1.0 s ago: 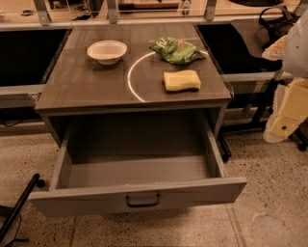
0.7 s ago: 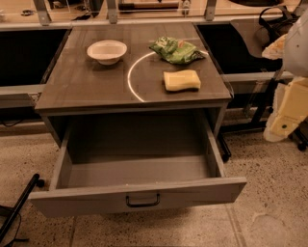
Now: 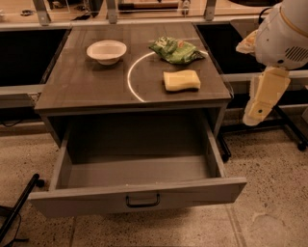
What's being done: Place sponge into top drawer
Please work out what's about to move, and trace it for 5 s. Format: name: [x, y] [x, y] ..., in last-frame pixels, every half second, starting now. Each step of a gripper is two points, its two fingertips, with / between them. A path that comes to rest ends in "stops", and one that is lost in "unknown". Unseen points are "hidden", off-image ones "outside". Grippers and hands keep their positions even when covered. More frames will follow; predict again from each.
robot gripper: [249, 122]/[238, 49] [245, 119]/[235, 48] [234, 112]/[226, 48] [219, 105]/[212, 48] [206, 101]/[201, 52] [199, 102]/[193, 55] [191, 102]/[185, 58] [186, 103]/[177, 62] [183, 103]/[173, 64] [181, 100]/[174, 73] [179, 96]/[175, 82]

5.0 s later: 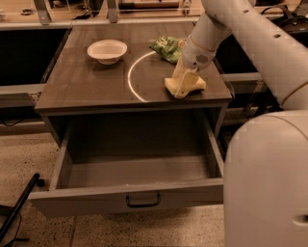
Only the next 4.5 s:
yellow sponge: [185, 84] [188, 84] [190, 93] [186, 100] [182, 108] [178, 117] [173, 128] [168, 139] [170, 146] [172, 151]
robot gripper: [179, 96]/[175, 82] [180, 96]/[176, 82] [179, 104]/[176, 91] [175, 112]/[172, 99] [170, 120]/[168, 107] [166, 128]/[164, 116] [160, 138]/[160, 126] [155, 148]/[155, 137] [156, 153]/[155, 143] [158, 154]/[158, 145]

